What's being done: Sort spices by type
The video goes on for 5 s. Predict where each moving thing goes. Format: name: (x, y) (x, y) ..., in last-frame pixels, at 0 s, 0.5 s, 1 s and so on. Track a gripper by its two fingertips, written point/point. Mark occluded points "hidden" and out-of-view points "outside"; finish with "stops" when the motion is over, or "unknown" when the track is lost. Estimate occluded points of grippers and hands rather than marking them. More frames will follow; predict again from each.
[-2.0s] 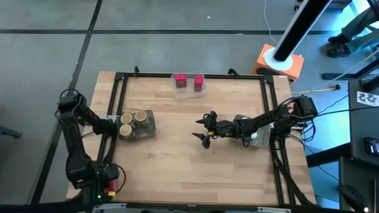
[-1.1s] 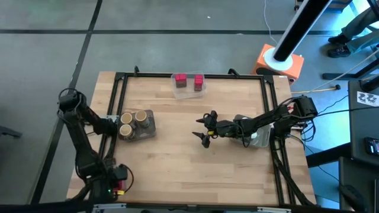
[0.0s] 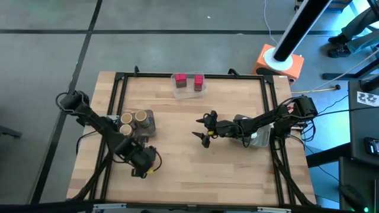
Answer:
robot's left gripper: (148, 158)/(148, 158) (159, 143)/(159, 143) (165, 134)/(165, 134) (161, 131)/(162, 133) (160, 120)/(167, 129) (162, 129)/(172, 134) (162, 131)/(172, 135) (160, 131)/(171, 135) (161, 131)/(171, 135) (161, 130)/(171, 135) (164, 132)/(171, 136)
robot's right gripper: (192, 132)/(196, 121) (193, 132)/(197, 121) (193, 132)/(197, 121) (196, 129)/(200, 118) (200, 128)/(203, 116) (201, 130)/(202, 118) (201, 131)/(202, 119) stops

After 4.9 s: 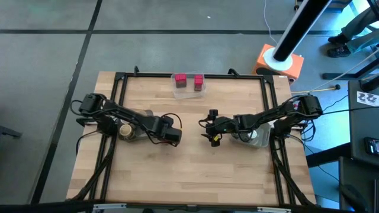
robot's left gripper: (162, 132)/(171, 137) (168, 127)/(173, 132) (182, 103)/(185, 110) (183, 79)/(185, 86) (182, 79)/(184, 85) (181, 84)/(183, 90) (178, 81)/(181, 91) (182, 80)/(184, 89) (171, 92)/(172, 94) (166, 104)/(166, 104) (158, 110)/(158, 110)
robot's right gripper: (201, 134)/(201, 122) (201, 134)/(201, 122) (201, 134)/(201, 122) (201, 133)/(201, 121) (201, 133)/(200, 121) (201, 133)/(200, 121) (201, 133)/(200, 121) (200, 131)/(200, 118) (217, 116)/(218, 108) (225, 108)/(225, 107) (233, 107)/(233, 107)

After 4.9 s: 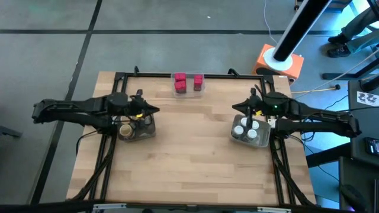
robot's left gripper: (160, 109)/(160, 109) (158, 112)/(158, 113) (155, 115)/(155, 115) (150, 115)/(150, 116) (150, 118)/(150, 118) stops
robot's right gripper: (232, 107)/(232, 106) (237, 106)/(237, 106) (239, 108)/(239, 108) (239, 109)/(239, 109) stops

